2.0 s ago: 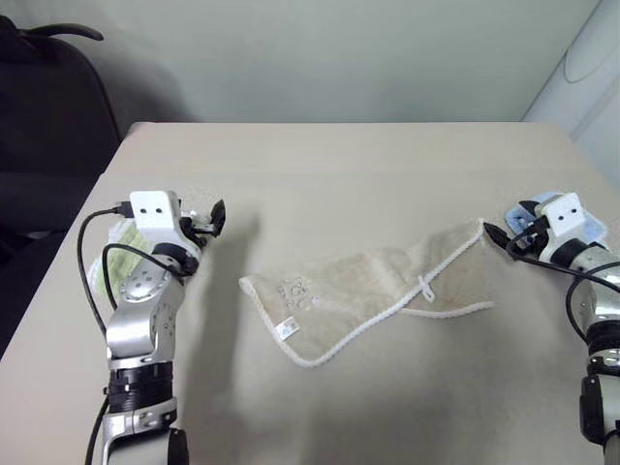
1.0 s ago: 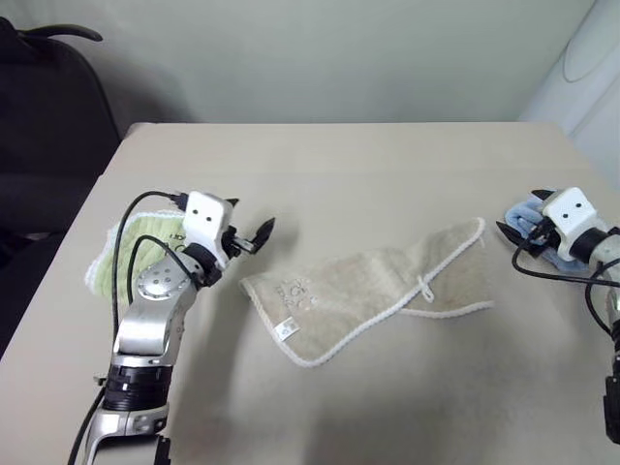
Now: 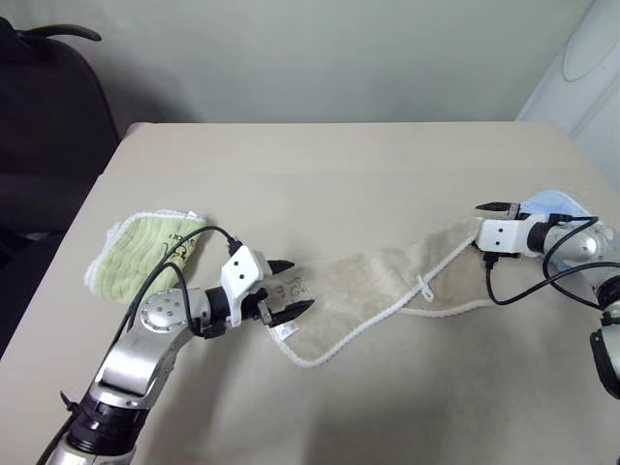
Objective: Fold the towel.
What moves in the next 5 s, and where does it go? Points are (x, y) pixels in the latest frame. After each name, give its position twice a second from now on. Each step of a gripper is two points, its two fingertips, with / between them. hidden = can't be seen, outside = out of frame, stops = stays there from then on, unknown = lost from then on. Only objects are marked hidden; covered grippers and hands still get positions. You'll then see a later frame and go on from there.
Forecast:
beige towel with white trim: (368, 291) (368, 291) (368, 290) (370, 287) (371, 284) (374, 270) (377, 233) (368, 242) (355, 246) (341, 236) (341, 236)
left gripper: (294, 264)/(315, 300) (298, 293)/(307, 341) (310, 326)/(308, 380) (309, 322)/(308, 357) (308, 318)/(309, 334) (301, 277)/(302, 281) (265, 240)/(267, 244) (251, 262)/(253, 266) (248, 271)/(250, 275) (229, 236)/(236, 241) (219, 235)/(245, 250)
right gripper: (471, 242)/(475, 207) (476, 229)/(477, 213) (482, 222)/(481, 217) (482, 225)/(481, 220) (482, 227)/(481, 222) (485, 227)/(485, 222) (500, 229)/(500, 225) (502, 255)/(502, 251) (486, 234)/(487, 229) (443, 202)/(449, 191) (458, 204)/(484, 179)

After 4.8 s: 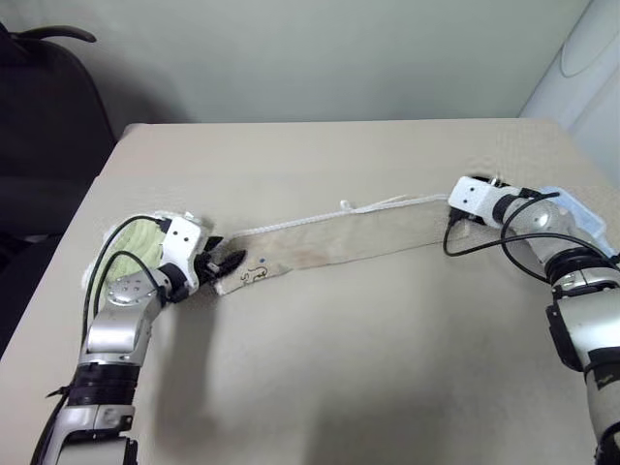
beige towel with white trim: (341, 236) (341, 236) (341, 236) (339, 237) (338, 238) (363, 240) (359, 234) (346, 242) stops
left gripper: (224, 237)/(247, 250) (212, 231)/(243, 251) (245, 261)/(268, 288) (245, 264)/(268, 291) (246, 267)/(268, 294) (247, 268)/(270, 295) (256, 268)/(279, 296) (261, 272)/(285, 299) (251, 270)/(277, 283) (277, 272)/(283, 278) (295, 252)/(291, 272)
right gripper: (449, 211)/(469, 176) (470, 194)/(508, 184) (456, 221)/(467, 242) (450, 219)/(458, 237) (444, 218)/(450, 231) (469, 220)/(473, 229) (434, 186)/(437, 192) (380, 233)/(372, 247) (390, 215)/(390, 222) (385, 228)/(388, 232) (379, 225)/(382, 229)

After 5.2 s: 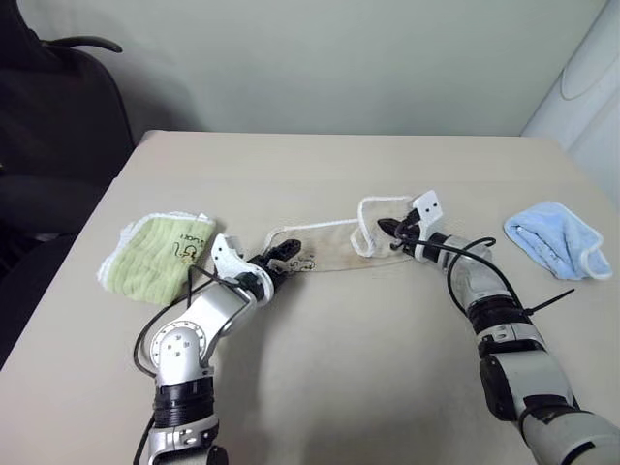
beige towel with white trim: (345, 243) (355, 239) (368, 233) (376, 231) (375, 233) (375, 238) (375, 238) (385, 233) (398, 226) (446, 201) (508, 214)
left gripper: (300, 241)/(294, 269) (328, 247)/(329, 253) (369, 248)/(370, 252) (389, 245)/(396, 251) (370, 201)/(398, 221) (356, 232)/(358, 235) (302, 222)/(305, 224) (296, 231)/(299, 233) (304, 234)/(307, 236) (314, 237)/(317, 239) (325, 244)/(328, 246)
right gripper: (378, 221)/(380, 225) (402, 207)/(403, 212) (430, 196)/(432, 201) (448, 192)/(449, 197) (438, 193)/(440, 198) (389, 241)/(392, 245) (436, 223)/(422, 226) (421, 219)/(425, 229) (424, 213)/(428, 221) (467, 191)/(470, 199) (529, 213)/(529, 221)

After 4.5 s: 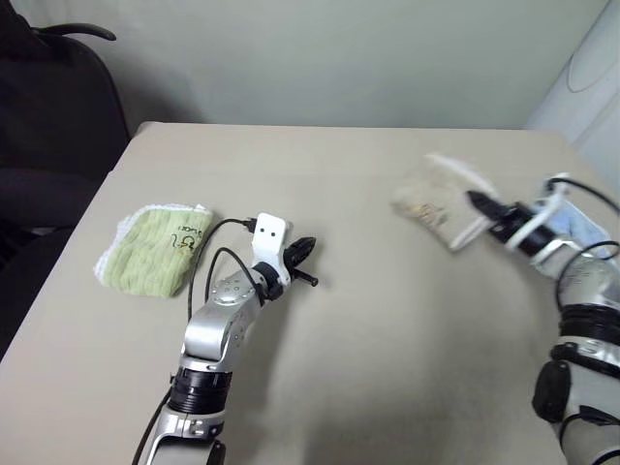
beige towel with white trim: (446, 201) (508, 214) (570, 227) (579, 226) (562, 222) (576, 224) (559, 219) (552, 217) stops
left gripper: (314, 237)/(317, 239) (325, 244)/(328, 246) (337, 250)/(340, 252) (336, 247)/(339, 249) (326, 244)/(330, 246) (330, 249)/(334, 251) (327, 246)/(331, 248) (304, 229)/(308, 231) (292, 231)/(295, 232) (294, 225)/(297, 226) (290, 220)/(294, 221)
right gripper: (467, 191)/(470, 199) (529, 213)/(529, 221) (591, 235)/(589, 243) outside (604, 223)/(601, 232) (617, 250)/(614, 260) outside (446, 212)/(478, 209) (430, 231)/(461, 227) (418, 232)/(451, 228) (398, 229)/(435, 225)

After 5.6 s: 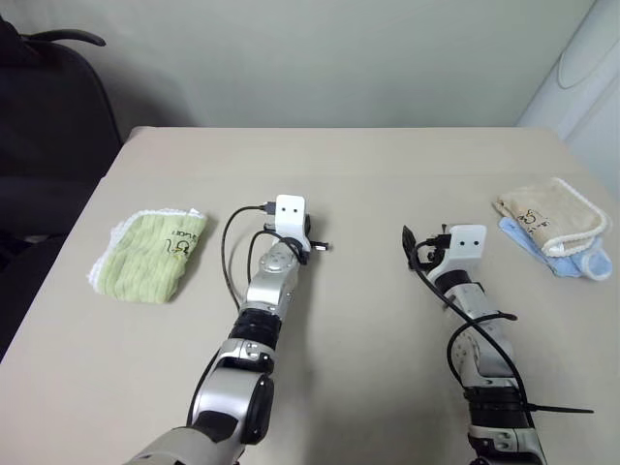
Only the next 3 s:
left gripper: (305, 214)/(309, 215) (310, 210)/(314, 211) (312, 204)/(316, 204) (299, 198)/(303, 198) (281, 204)/(284, 204) (275, 212)/(279, 212) (269, 220)/(273, 220)
right gripper: (404, 226)/(444, 224) (404, 221)/(444, 219) (403, 215)/(442, 212) (394, 210)/(430, 208) (380, 214)/(414, 212) (383, 217)/(416, 215) (386, 220)/(418, 219)

